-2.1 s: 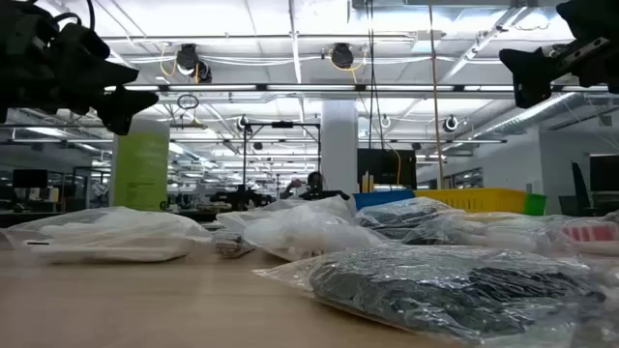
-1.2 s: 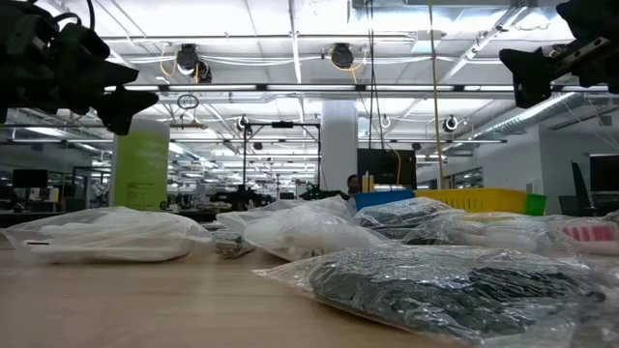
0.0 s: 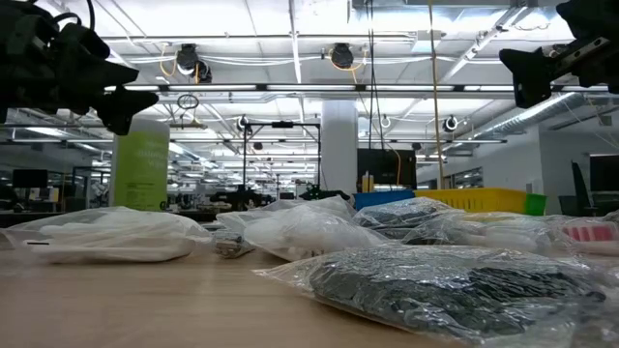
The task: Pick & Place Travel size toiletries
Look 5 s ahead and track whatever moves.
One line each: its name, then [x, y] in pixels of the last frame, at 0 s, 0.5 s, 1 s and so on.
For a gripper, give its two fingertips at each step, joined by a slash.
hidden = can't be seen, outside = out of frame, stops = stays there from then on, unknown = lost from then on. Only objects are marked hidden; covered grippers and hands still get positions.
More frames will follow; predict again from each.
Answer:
robot's right gripper: [554, 43]/[503, 79] [554, 43]/[503, 80] [554, 43]/[503, 80] [554, 43]/[502, 80] [554, 43]/[503, 79] [554, 43]/[502, 80] [554, 43]/[502, 80] [554, 43]/[502, 79] outside/[504, 28] outside/[502, 25] [515, 66]/[488, 105]

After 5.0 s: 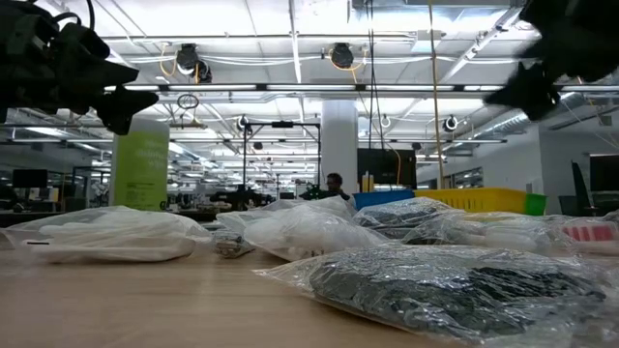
red toothbrush in clear bag: [598, 235] [598, 235] [598, 235] [598, 235] [605, 232] [522, 66] [474, 10] [468, 62] [462, 115] [449, 157] [439, 176]
teal toothbrush in clear bag: [508, 225] [508, 225] [508, 225] [508, 225] [513, 223] [520, 230] stops
blue toothbrush in clear bag: [493, 237] [493, 237] [493, 237] [493, 237] [503, 236] [515, 244] stops
large bag of dark items: [447, 292] [447, 292] [447, 292] [447, 292] [447, 292] [453, 305] stops
puffy bag of white items: [309, 234] [309, 234] [309, 234] [309, 234] [288, 236] [257, 240] stops
flat bag of white utensils: [111, 236] [111, 236] [111, 236] [111, 236] [97, 236] [70, 235] stops
bag of gray items: [406, 217] [406, 217] [406, 217] [406, 217] [392, 212] [368, 219] stops
robot's right gripper: [515, 66]/[488, 105] [569, 225]/[541, 226] [586, 258]/[560, 246] [599, 263]/[578, 255] outside outside/[612, 51] [501, 9]/[498, 20] [434, 60]/[437, 64] [436, 116]/[440, 118] [438, 158]/[442, 160] [429, 171]/[434, 171]

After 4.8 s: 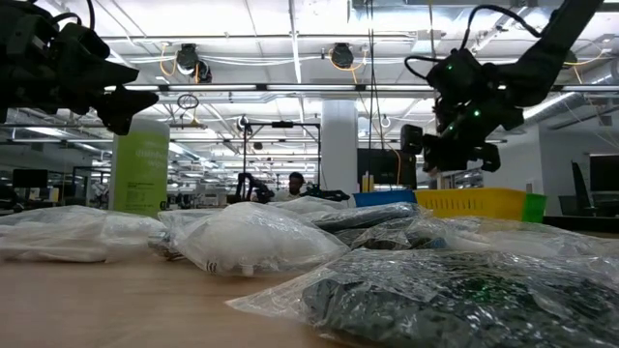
red toothbrush in clear bag: [435, 172] [445, 181] hidden hidden hidden hidden hidden hidden hidden hidden hidden
teal toothbrush in clear bag: [520, 230] [520, 230] [520, 230] [520, 230] [520, 230] [520, 230] [523, 229] [531, 228] [534, 207] [408, 84] [423, 133]
robot's right gripper: [429, 170]/[433, 171] [441, 175]/[448, 175] [433, 177]/[449, 176] [392, 121]/[407, 115] [401, 6]/[409, 18] [479, 81]/[484, 110] [496, 209]/[506, 204] [509, 242]/[518, 237] [520, 200]/[521, 201] [402, 78]/[403, 79] [417, 135]/[418, 135]

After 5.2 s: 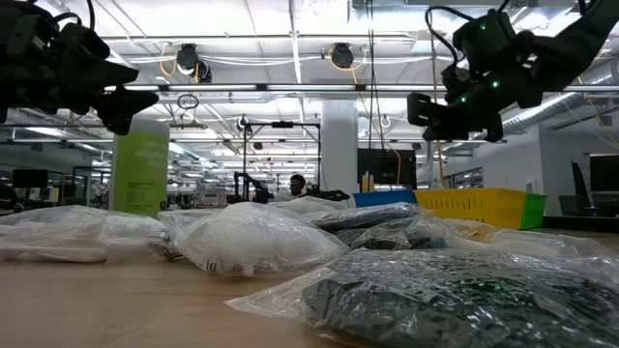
teal toothbrush in clear bag: [429, 153] [445, 179] [432, 182] hidden hidden hidden hidden hidden hidden hidden hidden
slim toiletry in clear bag: hidden hidden hidden hidden hidden hidden hidden hidden hidden [361, 125] [397, 156]
robot's right gripper: [431, 138]/[432, 138] [445, 171]/[447, 171] [428, 175]/[440, 177] [400, 147]/[413, 150] [394, 129]/[406, 135] [404, 208]/[421, 207] [410, 219]/[429, 218] [421, 239]/[435, 238] [400, 212]/[403, 213] [354, 107]/[356, 108] [403, 145]/[405, 146]

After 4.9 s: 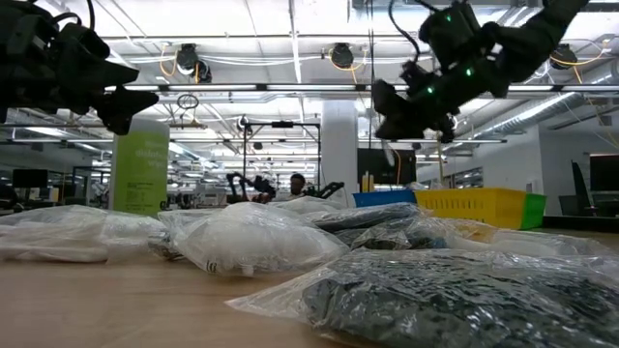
slim toiletry in clear bag: [388, 151] [432, 177] hidden hidden hidden hidden hidden hidden hidden hidden hidden
blue toothbrush in clear bag: [515, 244] [515, 244] [515, 244] [515, 244] [515, 244] [515, 244] [521, 241] [506, 187] [414, 58] [426, 124] [440, 175]
robot's right gripper: [384, 137]/[387, 138] [437, 170]/[440, 170] [446, 179]/[454, 180] [392, 142]/[403, 149] [414, 89]/[418, 105] [450, 204]/[458, 208] [508, 248]/[516, 244] [486, 167]/[486, 168] [416, 62]/[417, 62] [436, 134]/[437, 134] [440, 158]/[441, 159]

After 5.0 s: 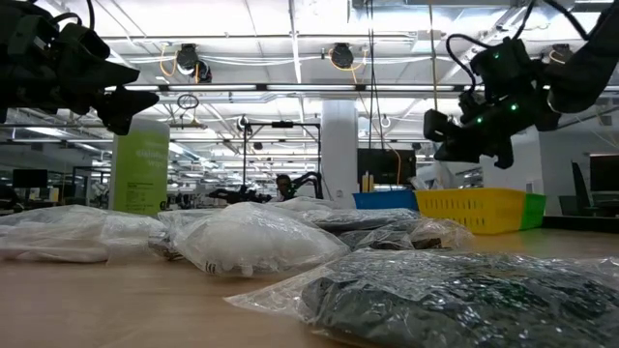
blue toothbrush in clear bag: [440, 175] [433, 179] [431, 186] [431, 191] hidden hidden hidden hidden hidden hidden hidden
robot's left gripper: [158, 97]/[140, 76] [158, 97]/[140, 76] [158, 97]/[140, 76] [158, 97]/[140, 76] [158, 97]/[140, 76] [160, 79]/[140, 57] [159, 68]/[139, 40] [171, 94]/[160, 63] [219, 155]/[223, 147] [263, 199]/[265, 208] [252, 227]/[252, 237]
robot's right gripper: [440, 158]/[441, 159] [438, 168]/[442, 170] [433, 166]/[446, 171] [409, 127]/[419, 134] [426, 38]/[425, 48] [483, 24]/[476, 35] [495, 43]/[487, 53] [496, 55]/[487, 64] [487, 61]/[480, 69] stops

